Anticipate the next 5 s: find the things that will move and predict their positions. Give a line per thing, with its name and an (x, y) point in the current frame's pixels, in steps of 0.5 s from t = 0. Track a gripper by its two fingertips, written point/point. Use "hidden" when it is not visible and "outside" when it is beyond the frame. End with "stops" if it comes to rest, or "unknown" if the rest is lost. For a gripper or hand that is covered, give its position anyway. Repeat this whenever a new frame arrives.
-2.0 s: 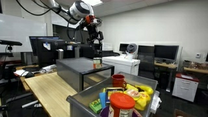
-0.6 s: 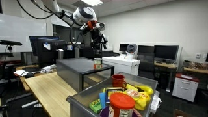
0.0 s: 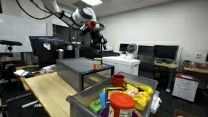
gripper: (105, 50)/(97, 54) (106, 52)/(98, 55) (106, 55)/(97, 57) (102, 53)/(93, 55) (99, 53)/(89, 54) (98, 54)/(88, 54) (99, 55)/(88, 55) (100, 54)/(89, 52) (100, 53)/(89, 49) (105, 55)/(94, 50) (114, 58)/(103, 52)

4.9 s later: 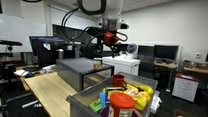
red mug: (119, 82) (119, 82) (119, 82) (119, 82) (119, 82) (119, 82) (119, 82) (119, 82) (118, 81) (119, 78) (122, 72)
gripper: (112, 57)/(102, 52) (121, 62)/(110, 55) (122, 66)/(112, 59) (123, 69)/(114, 61) (125, 71)/(117, 64) (125, 75)/(118, 68) (126, 81)/(119, 73) (127, 85)/(120, 77) (124, 83)/(120, 79) (122, 78)/(121, 77) (124, 70)/(124, 70)

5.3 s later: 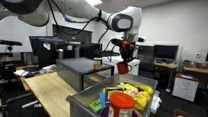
red mug: (124, 68) (117, 66) (111, 64) (103, 61) (96, 57) (92, 50) (91, 46) (89, 42) (91, 41) (95, 42) (96, 45)
gripper: (126, 66)/(125, 66) (123, 62)/(122, 62) (113, 62)/(113, 61) (105, 60)/(105, 59) (99, 54)/(98, 53) (95, 47)/(94, 46) (94, 41)/(93, 40) (92, 37)/(91, 36) (95, 36)/(94, 36) (99, 38)/(98, 37) (101, 40)/(100, 40)

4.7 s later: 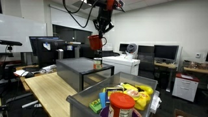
red mug: (96, 42) (96, 46) (96, 49) (96, 51) (97, 51) (97, 52) (97, 53) (96, 53) (96, 54) stops
gripper: (101, 38)/(100, 38) (101, 42)/(100, 41) (101, 47)/(100, 46) (101, 48)/(100, 47) (101, 48)/(100, 48) (102, 49)/(101, 49) (102, 50)/(101, 50) (102, 51)/(100, 49) (105, 51)/(98, 47) (108, 46)/(98, 42) (110, 49)/(99, 45)

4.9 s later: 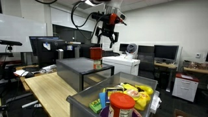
red mug: (96, 54) (102, 64) (108, 74) (114, 84) stops
gripper: (110, 48)/(99, 44) (112, 55)/(101, 51) (111, 58)/(99, 54) (110, 58)/(99, 54) (110, 58)/(99, 54) (110, 58)/(99, 54) (110, 58)/(99, 54) (111, 58)/(99, 54) (114, 61)/(102, 56) (119, 65)/(107, 60) (123, 69)/(112, 63)

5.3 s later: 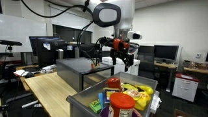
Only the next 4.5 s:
gripper: (126, 71)/(115, 65) (124, 74)/(114, 68) (123, 79)/(113, 72) (125, 83)/(114, 76) (124, 84)/(114, 78) (123, 84)/(112, 78) (122, 83)/(111, 78) (122, 83)/(110, 79) (120, 84)/(111, 80) (121, 85)/(115, 83)

